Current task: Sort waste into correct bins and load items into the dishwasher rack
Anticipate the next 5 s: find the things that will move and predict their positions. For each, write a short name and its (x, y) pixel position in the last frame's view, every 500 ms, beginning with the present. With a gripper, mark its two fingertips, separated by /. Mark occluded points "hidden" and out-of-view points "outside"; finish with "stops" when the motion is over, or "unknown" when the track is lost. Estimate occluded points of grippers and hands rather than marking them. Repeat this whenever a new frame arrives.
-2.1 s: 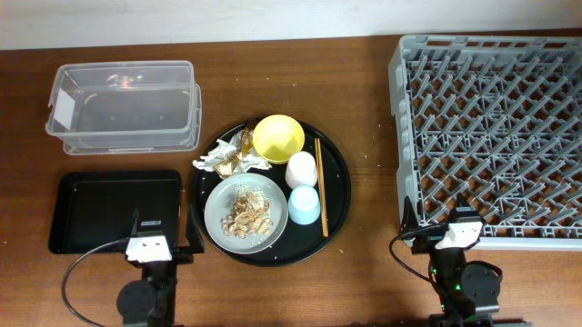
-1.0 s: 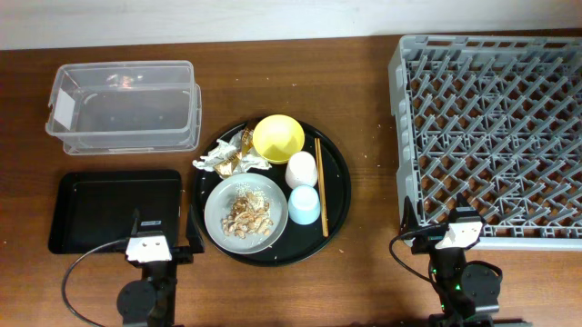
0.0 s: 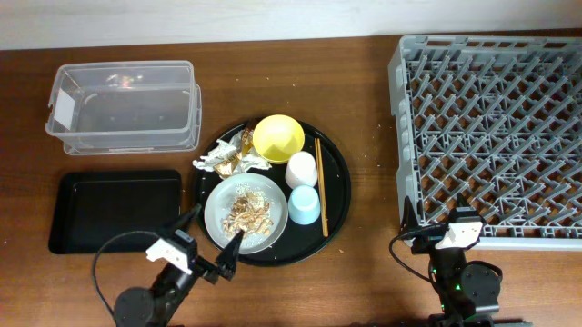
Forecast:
gold and brown wrapper: (237, 153) (237, 153) (237, 153) (237, 153) (237, 153) (237, 156) (197, 105) (151, 91) (137, 106) stops
robot's left gripper: (198, 206)/(239, 228) (202, 117)/(239, 129) (215, 136)/(244, 140) (220, 158)/(242, 162) (225, 154)/(240, 157) (228, 160)/(237, 162) (235, 140)/(235, 140) (142, 87)/(144, 85) (215, 124)/(236, 116) (218, 151)/(234, 148) (214, 113)/(214, 113)

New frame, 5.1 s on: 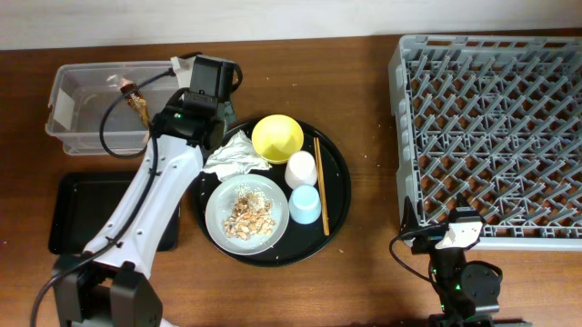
crumpled white napkin: (231, 156) (231, 156) (231, 156) (234, 156) (189, 122) (163, 116) (143, 112) stops
light blue cup: (304, 204) (304, 204) (304, 204) (304, 204) (304, 204) (304, 204) (304, 204) (304, 204) (304, 204) (304, 204) (324, 199)
robot's left gripper: (202, 103)/(202, 103) (99, 90)/(131, 77) (189, 129)/(216, 127) (205, 173)/(222, 162) (190, 124)/(190, 124) (116, 98)/(155, 73) (244, 141)/(277, 141) (252, 189)/(274, 189) (139, 163)/(183, 140) stops
robot's right gripper: (408, 198)/(456, 195) (408, 198)/(456, 195) (408, 198)/(456, 196) (408, 198)/(456, 196) (408, 198)/(456, 196) (408, 198)/(456, 195) (408, 198)/(456, 196) (408, 198)/(456, 196) (408, 198)/(456, 196) (378, 217)/(396, 203) (286, 201)/(329, 186)

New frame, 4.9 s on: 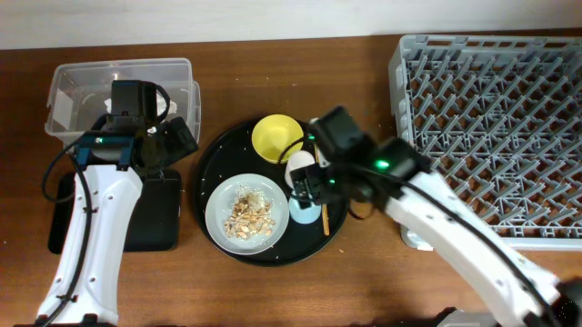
light blue cup: (304, 204) (403, 176) (502, 148) (553, 137) (530, 151) stops
pale pink cup: (301, 170) (301, 170) (301, 171) (301, 171) (301, 171) (301, 171) (301, 171) (302, 171) (303, 170) (304, 170) (372, 154)
robot's right gripper: (298, 190)/(343, 175) (286, 205)/(318, 197) (394, 103)/(426, 106) (549, 123)/outside (527, 140)/(528, 140) (528, 145)/(528, 145) (549, 142)/(549, 142) (503, 109)/(505, 110) (276, 175)/(314, 158) (292, 173)/(323, 162) (421, 58)/(451, 62)

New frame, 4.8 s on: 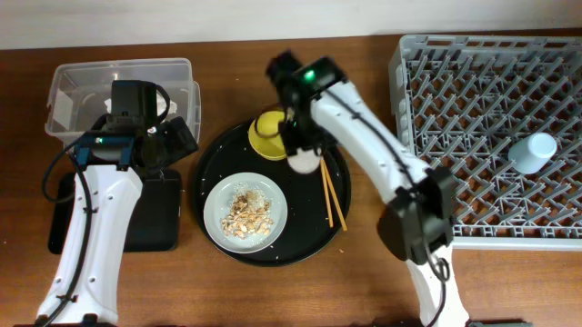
pale pink cup: (304, 156) (474, 151) (576, 147) stops
yellow bowl: (274, 135) (274, 135) (274, 135) (274, 135) (307, 113) (363, 76) (513, 54) (522, 68) (552, 97) (561, 104) (560, 104)
robot's right gripper: (294, 155)/(317, 149) outside outside (301, 101)/(330, 93) (252, 152)/(267, 146) (268, 100)/(268, 100) (536, 29)/(536, 29) (507, 53)/(507, 53) (545, 93)/(560, 112) outside (559, 88)/(559, 89)

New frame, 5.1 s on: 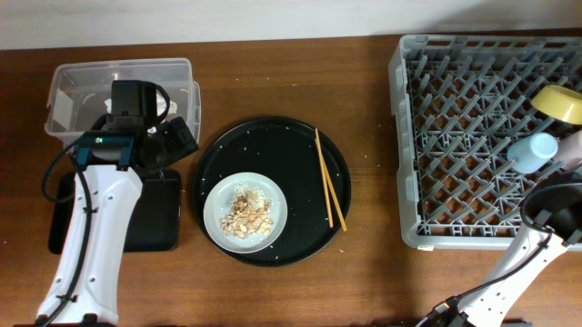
robot's right gripper: outside (567, 107)/(567, 107) (420, 42)/(437, 46) (307, 160)/(319, 157) (312, 153)/(325, 150) (317, 158)/(322, 157) (320, 106)/(321, 106) (436, 79)/(436, 79) (370, 104)/(401, 107) (317, 171)/(334, 167) (325, 182)/(327, 182)

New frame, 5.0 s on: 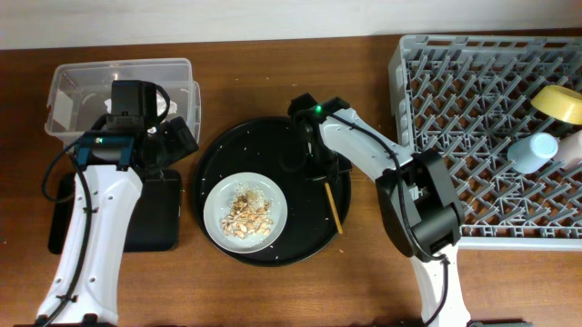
wooden chopstick: (327, 187) (441, 86) hidden hidden hidden hidden hidden hidden hidden hidden hidden
light grey plate: (246, 213) (246, 213) (246, 213) (246, 213) (246, 213) (246, 213) (246, 214) (240, 203) (153, 176) (138, 176) (124, 176)
pile of food scraps: (247, 214) (247, 214) (247, 214) (247, 214) (247, 214) (247, 214) (248, 216) (239, 203) (156, 187) (141, 201) (127, 214)
robot's left gripper: (139, 163)/(183, 140) (139, 163)/(183, 140) (139, 163)/(183, 140) (139, 163)/(183, 139) (217, 165)/(258, 153) (271, 205)/(303, 209) (280, 212)/(291, 213) (281, 208)/(281, 208) (190, 146)/(190, 146) (154, 139)/(154, 139) (127, 145)/(127, 145)
robot's right gripper: (325, 182)/(327, 182) (438, 80)/(438, 80) (416, 127)/(432, 130) (459, 158)/(511, 180) (523, 180)/(559, 219) stops

